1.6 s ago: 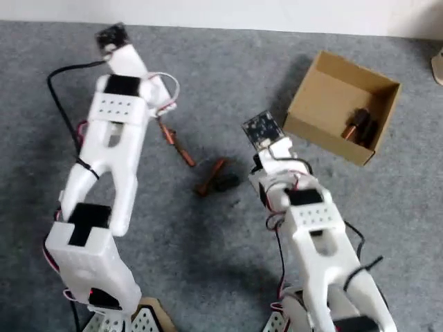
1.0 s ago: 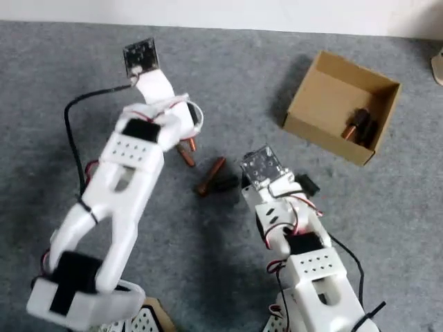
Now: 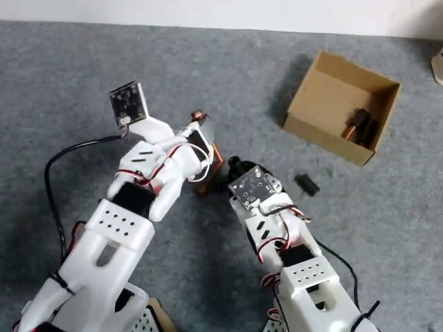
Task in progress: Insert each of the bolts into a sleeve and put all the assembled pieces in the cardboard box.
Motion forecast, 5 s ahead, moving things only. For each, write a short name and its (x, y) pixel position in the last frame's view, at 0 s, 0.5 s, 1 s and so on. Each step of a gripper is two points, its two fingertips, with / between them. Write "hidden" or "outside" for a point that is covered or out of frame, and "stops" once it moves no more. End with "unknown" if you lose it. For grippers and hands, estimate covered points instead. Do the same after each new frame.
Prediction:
copper bolt: (209, 137) (213, 139) (216, 140) (219, 139) (221, 139) (223, 138) (224, 137) (225, 136) (225, 136) (226, 138) (230, 141)
left gripper: (197, 122)/(207, 118) (202, 123)/(213, 119) (206, 125)/(217, 120) (208, 125)/(219, 121) (211, 125)/(221, 121) (212, 125)/(223, 121) (212, 124)/(223, 120) (212, 124)/(224, 119) (212, 124)/(224, 119) (213, 125)/(224, 121) (217, 128)/(228, 123)

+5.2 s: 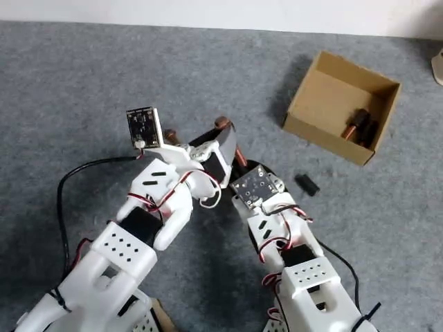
copper bolt: (233, 142) (230, 142) (229, 145) (226, 136) (225, 137) (229, 142) stops

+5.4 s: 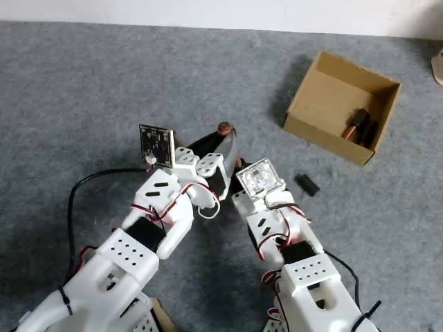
copper bolt: (233, 148) (231, 148) (233, 149) (253, 159) (276, 154) (303, 128) (331, 102) hidden hidden hidden (343, 120)
black sleeve: (241, 169) (237, 164) (237, 162) (254, 162) (275, 152) (303, 126) (331, 101) hidden hidden hidden hidden
left gripper: (221, 136)/(233, 132) (221, 136)/(233, 133) (218, 137)/(233, 136) (213, 154)/(245, 158) (209, 163)/(246, 169) (210, 164)/(234, 166) (211, 165)/(222, 162) stops
right gripper: (234, 172)/(248, 166) (230, 167)/(244, 160) (230, 164)/(244, 157) (246, 163)/(261, 158) (267, 153)/(282, 149) (296, 128)/(309, 124) (324, 103)/(337, 100) (338, 105)/(351, 103) (344, 112)/(356, 113) (343, 117)/(358, 121) (348, 109)/(365, 114)

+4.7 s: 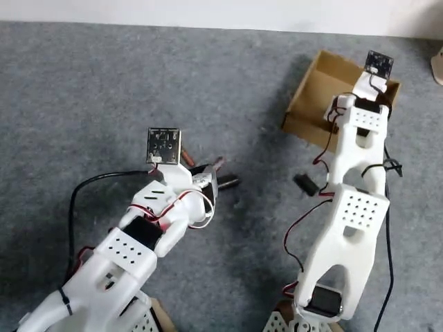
left gripper: (211, 165)/(223, 161) (211, 165)/(223, 161) (175, 163)/(188, 159) (146, 167)/(158, 162) (142, 169)/(154, 165) (142, 170)/(154, 165) (141, 171)/(153, 166) (141, 171)/(153, 167) (141, 172)/(153, 167) (140, 169)/(152, 164) (137, 156)/(150, 150)
right gripper: (342, 117)/(359, 122) (352, 103)/(369, 108) (320, 94)/(337, 94) (297, 103)/(314, 101) (300, 127)/(318, 122) (307, 150)/(324, 143) (307, 168)/(323, 158) (307, 186)/(323, 174) (306, 193)/(321, 179) (303, 196)/(319, 182) (302, 196)/(317, 182)

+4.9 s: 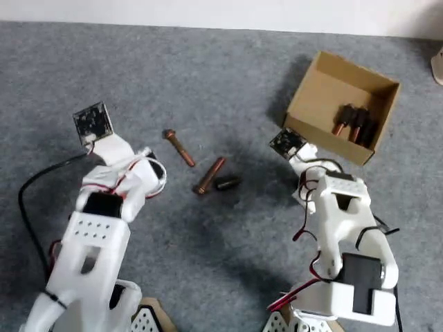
copper bolt: (179, 147) (179, 147) (179, 147) (179, 147) (175, 150) (172, 152) (169, 154) (165, 141) (163, 145) (163, 149) (166, 129)
left gripper: (136, 157)/(148, 151) (143, 154)/(157, 146) (150, 152)/(165, 142) (156, 149)/(174, 138) (157, 149)/(171, 139) (158, 148)/(169, 140) (159, 147)/(166, 142) (153, 132)/(162, 126) (152, 134)/(161, 129) (153, 137)/(162, 133) (156, 116)/(166, 112)
right gripper: (302, 196)/(318, 182) (301, 195)/(316, 183) (301, 195)/(314, 184) (300, 194)/(311, 185) (300, 194)/(311, 185) (300, 194)/(311, 185) (300, 194)/(311, 185) (298, 191)/(310, 183) (290, 175)/(304, 170) (284, 159)/(298, 155) (276, 164)/(291, 161)

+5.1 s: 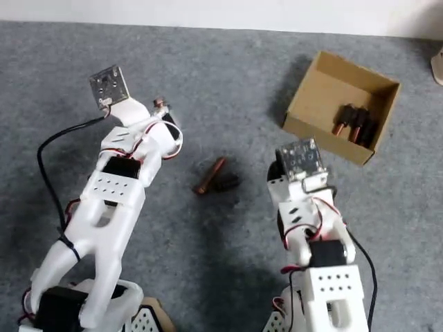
copper bolt: (166, 124) (185, 122) (202, 127) (220, 133) (231, 137) (233, 139) (230, 140) (229, 138) (231, 140) (233, 144) (238, 155)
black sleeve: (281, 160) (269, 166) (260, 168) (250, 171) (244, 173) (242, 174) (234, 178) (237, 175) (241, 174) stops
left gripper: (156, 111)/(167, 108) (176, 107)/(187, 104) (193, 111)/(205, 108) (210, 116)/(223, 112) (222, 119)/(234, 116) (224, 122)/(237, 119) (221, 123)/(233, 119) (218, 121)/(230, 117) (220, 123)/(233, 120) (224, 127)/(237, 123) (230, 140)/(243, 137)
right gripper: (274, 165)/(289, 162) (261, 169)/(276, 165) (252, 172)/(267, 166) (242, 175)/(258, 168) (236, 177)/(252, 170) (234, 177)/(249, 170) (226, 182)/(242, 175) (230, 178)/(245, 172) (233, 177)/(249, 170) stops

